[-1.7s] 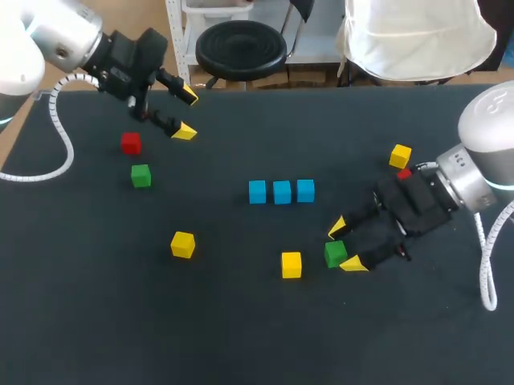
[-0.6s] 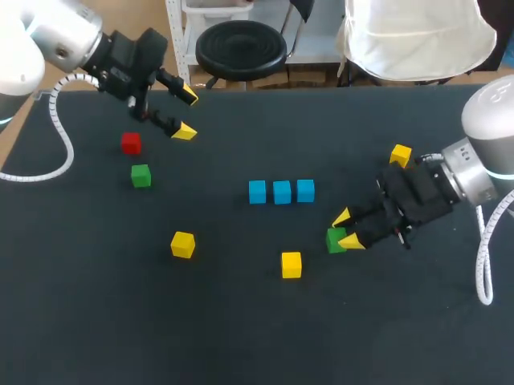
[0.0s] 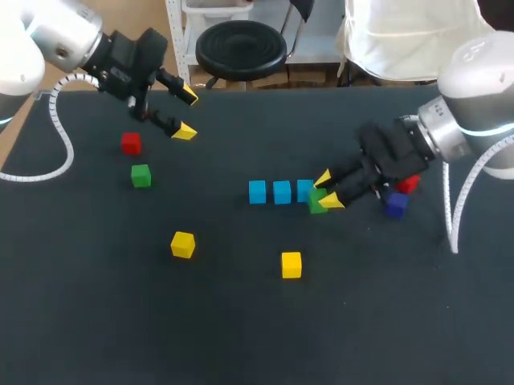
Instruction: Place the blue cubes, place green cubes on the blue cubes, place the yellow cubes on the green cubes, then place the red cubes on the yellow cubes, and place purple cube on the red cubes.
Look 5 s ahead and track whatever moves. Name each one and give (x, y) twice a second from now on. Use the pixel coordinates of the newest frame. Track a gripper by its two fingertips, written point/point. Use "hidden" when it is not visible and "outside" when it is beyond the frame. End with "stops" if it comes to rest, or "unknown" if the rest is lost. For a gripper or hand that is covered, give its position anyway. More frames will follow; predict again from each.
green cube: (318, 201) (313, 195) (308, 188) (304, 184) (301, 184) (298, 184) (297, 182) stops
robot's right gripper: (321, 203)/(318, 190) (313, 187)/(310, 173) (308, 186)/(304, 172) (307, 184)/(304, 171) (300, 183)/(298, 170) stops

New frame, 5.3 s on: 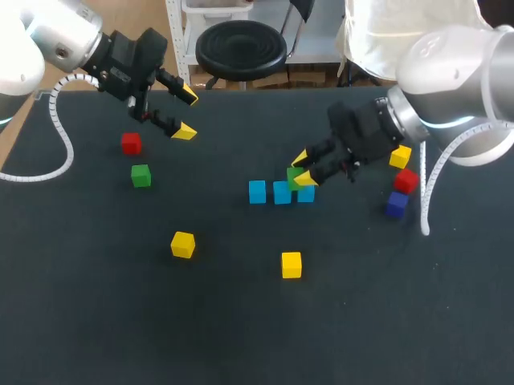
robot's right gripper: (297, 180)/(296, 168) (297, 180)/(295, 168) (295, 178)/(293, 166) (296, 183)/(295, 171) (297, 187)/(293, 162) (300, 190)/(296, 163) (299, 186)/(295, 164) (297, 185)/(294, 164) (304, 185)/(299, 149) (323, 186)/(317, 148) (337, 191)/(330, 150)

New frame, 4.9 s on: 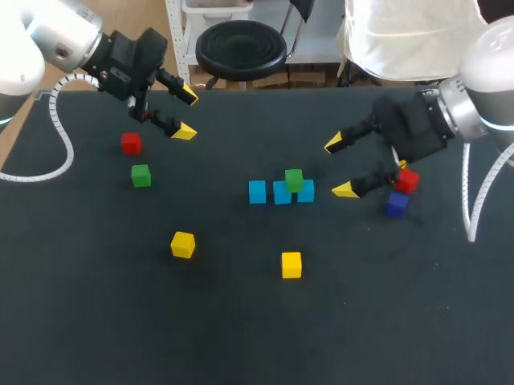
robot's left gripper: (194, 102)/(192, 133) (194, 102)/(192, 133) (194, 102)/(192, 133) (194, 102)/(192, 133) (142, 116)/(144, 145) (122, 138)/(119, 169) (122, 141)/(121, 171) (125, 151)/(125, 179) (128, 159)/(129, 185) (134, 153)/(134, 179) (139, 154)/(139, 181)
robot's right gripper: (335, 191)/(328, 151) (339, 189)/(331, 149) (343, 181)/(334, 141) (338, 167)/(329, 130) stops

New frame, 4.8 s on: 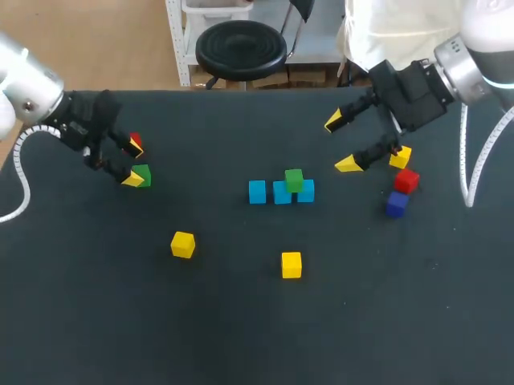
green cube: (141, 176) (141, 171) (141, 165) (154, 158) (166, 158) (172, 166) (176, 176) (186, 188) (217, 197) (236, 190) (244, 186)
robot's left gripper: (139, 155)/(139, 181) (139, 157)/(139, 180) (141, 161)/(141, 171) (153, 151)/(151, 161) (170, 150)/(167, 161) (170, 150)/(166, 162) (171, 154)/(168, 165) (184, 184)/(181, 197) (219, 193)/(217, 207) (239, 180)/(237, 193) (241, 180)/(241, 192)

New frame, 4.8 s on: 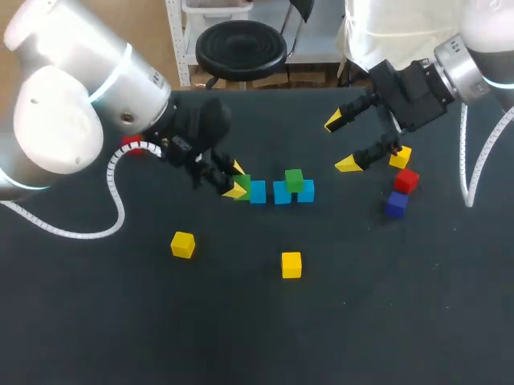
green cube: (241, 188) (247, 184) (254, 180) (260, 176) (264, 180) (263, 183) (267, 183) stops
robot's left gripper: (242, 180)/(242, 192) (241, 180)/(241, 192) (255, 173)/(255, 186) (261, 169)/(261, 181) (264, 172)/(264, 185) (264, 174)/(264, 187) (268, 175)/(268, 188) stops

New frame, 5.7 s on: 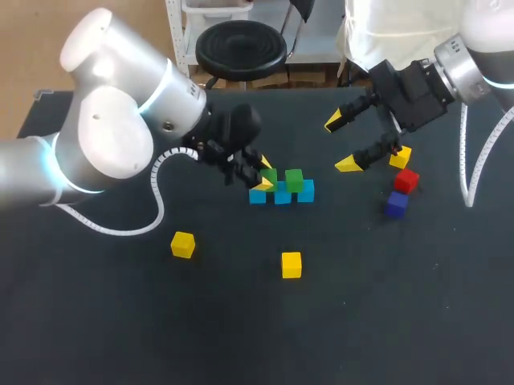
robot's left gripper: (269, 173)/(269, 185) (269, 172)/(268, 184) (268, 169)/(268, 188) (271, 151)/(272, 186) (260, 133)/(259, 171) (238, 130)/(239, 170) (224, 124)/(222, 165) stops
robot's right gripper: (338, 166)/(329, 130) (338, 166)/(329, 130) (338, 166)/(329, 130) (338, 166)/(329, 130) (338, 166)/(329, 130) (338, 166)/(329, 130) (338, 166)/(329, 130) (338, 166)/(329, 130) (337, 173)/(328, 138) (353, 201)/(352, 165) (366, 216)/(366, 173)

